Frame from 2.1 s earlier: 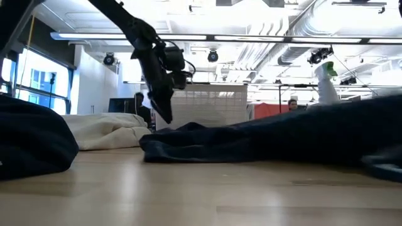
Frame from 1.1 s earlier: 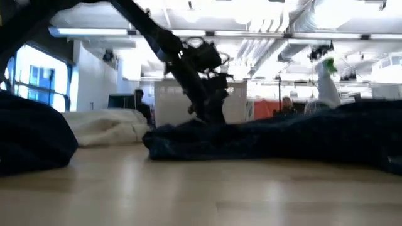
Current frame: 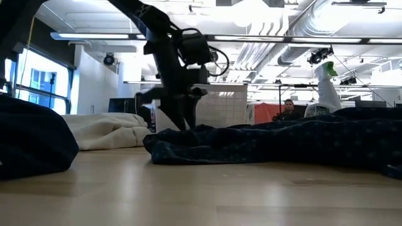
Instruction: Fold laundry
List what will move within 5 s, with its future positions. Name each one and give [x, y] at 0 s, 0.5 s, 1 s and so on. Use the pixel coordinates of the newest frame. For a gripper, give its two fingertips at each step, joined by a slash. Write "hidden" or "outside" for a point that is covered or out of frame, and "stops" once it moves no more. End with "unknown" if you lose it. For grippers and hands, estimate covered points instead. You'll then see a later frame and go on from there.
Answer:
navy patterned shirt: [298, 141] [298, 141] [303, 137] [308, 133] [311, 132] [311, 135] [303, 135] [284, 130] [265, 124] [229, 132] [236, 136]
robot's left gripper: [193, 128]/[185, 130] [198, 132]/[197, 132] [193, 120]/[193, 120] [166, 123]/[167, 123] [162, 96]/[161, 91] [161, 112]/[147, 108] [144, 169]/[137, 171] [125, 61]/[125, 61] [103, 16]/[103, 16] [102, 15]/[102, 15] [106, 20]/[106, 20]
robot's right gripper: outside outside outside outside outside outside outside outside outside outside [302, 115]/[292, 119]

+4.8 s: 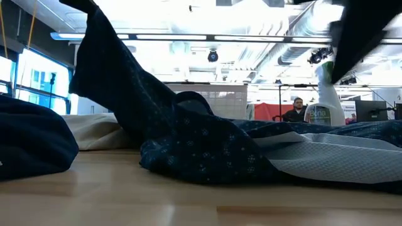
navy patterned shirt: [229, 133] [245, 141] [264, 105] [252, 133] [245, 149] [250, 145] [239, 152] [229, 155] [221, 156] [216, 158] [214, 160]
robot's left gripper: [105, 18]/[105, 18] [108, 23]/[108, 23] [106, 24]/[106, 24] [103, 11]/[103, 11] [110, 20]/[110, 20] [118, 33]/[118, 33] [117, 41]/[117, 41] [116, 47]/[116, 47] [120, 33]/[120, 33] [108, 36]/[108, 36] [104, 46]/[108, 45]
robot's right gripper: [333, 77]/[330, 86] outside/[399, 165] outside [321, 72]/[330, 79] [267, 140]/[261, 138] [270, 138]/[270, 138] [275, 121]/[276, 121] [282, 123]/[284, 122] [297, 129]/[297, 129] [271, 111]/[272, 111] [255, 136]/[258, 136]

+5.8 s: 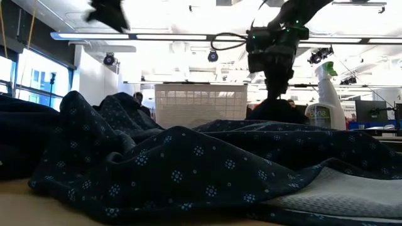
navy patterned shirt: [210, 164] [212, 163] [214, 162] [214, 145] [212, 132] [216, 142] [220, 149] [220, 149] [222, 150] [238, 147] [276, 139]
robot's left gripper: [127, 35]/[130, 32] [152, 101]/[157, 98] [148, 133]/[151, 133] [142, 100]/[142, 100] [139, 59]/[139, 59] [143, 98]/[146, 99] [147, 68]/[151, 65] [123, 46]/[127, 40] [79, 37]/[78, 27] [65, 20]/outside [81, 16]/outside
robot's right gripper: [269, 103]/[269, 103] [290, 92]/[290, 92] [286, 89]/[286, 89] [289, 67]/[289, 67] [285, 55]/[285, 55] [280, 92]/[284, 91] [270, 66]/[270, 75] [372, 77]/[349, 96] outside outside outside

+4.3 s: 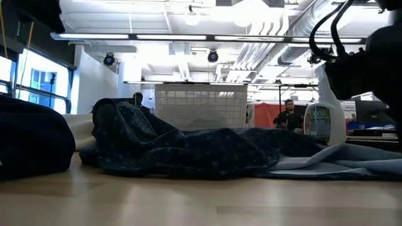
navy patterned shirt: [223, 151] [261, 143] [271, 147] [267, 152] [263, 156] [261, 159] [261, 160] [261, 160] [261, 160] [259, 160] [252, 162]
robot's left gripper: [62, 32]/[59, 16] [72, 14]/outside [88, 16]/outside [89, 17]/outside [89, 13]/outside stops

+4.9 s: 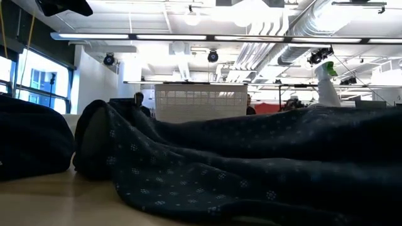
navy patterned shirt: [252, 162] [251, 164] [251, 163] [251, 163] [251, 163] [251, 163] [251, 163] [248, 164] stops
robot's left gripper: [90, 13]/outside [96, 11]/outside [145, 5]/outside [156, 66]/[162, 60] [172, 106]/[179, 103] [164, 132]/[172, 132] [182, 137]/[182, 137] [182, 120]/[182, 120] [170, 101]/[167, 97] [159, 100]/[158, 98] [174, 98]/[177, 95]
robot's right gripper: outside outside [307, 16]/[314, 24] [263, 72]/[267, 74] [257, 110]/[261, 113] [263, 113]/[266, 115] [260, 111]/[263, 114] [253, 111]/[259, 116] [220, 115]/[229, 123] [227, 136]/[234, 140] [269, 116]/[270, 120]

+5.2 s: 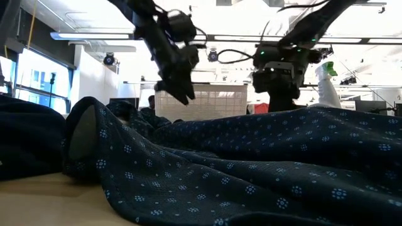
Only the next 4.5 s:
navy patterned shirt: [245, 165] [245, 164] [245, 165] [243, 161] [239, 155] [239, 157] [241, 163] [242, 167] stops
robot's left gripper: [187, 104]/[193, 100] [183, 140]/[191, 134] [186, 141]/[187, 141] [183, 105]/[183, 105] [176, 44]/[176, 44] [172, 76]/[172, 76] [167, 101]/[168, 102] [137, 103]/[142, 106] [165, 100]/[170, 100] [203, 77]/[209, 74]
robot's right gripper: [269, 120]/[270, 123] [266, 115]/[267, 117] [263, 128]/[267, 134] [255, 122]/[255, 123] [249, 54]/[249, 54] [240, 70]/[240, 70] [244, 98]/[245, 98] [267, 105]/[276, 107] [304, 147]/[310, 146] [291, 110]/[291, 110]

